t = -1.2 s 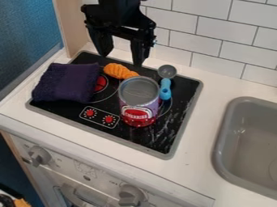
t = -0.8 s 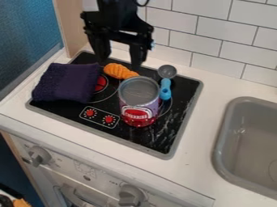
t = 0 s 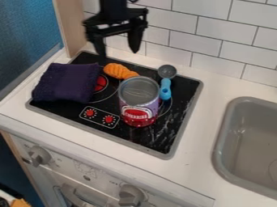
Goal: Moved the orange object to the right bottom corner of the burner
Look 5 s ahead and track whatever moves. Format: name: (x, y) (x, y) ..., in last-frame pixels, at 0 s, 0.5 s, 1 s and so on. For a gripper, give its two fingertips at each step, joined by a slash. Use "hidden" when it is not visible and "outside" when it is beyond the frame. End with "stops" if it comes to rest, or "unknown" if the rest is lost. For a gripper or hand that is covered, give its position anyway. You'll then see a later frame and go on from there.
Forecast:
orange toy shrimp: (120, 72) (120, 71) (121, 71) (121, 71) (122, 73) (132, 51) (156, 39) (183, 86) (189, 124) (198, 139) (196, 143)
black robot gripper: (103, 59)/(135, 53) (103, 69)/(132, 60) (104, 79)/(130, 67) (107, 82)/(128, 70) (110, 81)/(127, 71) (119, 56)/(137, 48) (142, 43)/(164, 38) (171, 89)/(197, 88) (178, 123)/(202, 127) (187, 138)/(210, 142) (179, 138)/(211, 145)

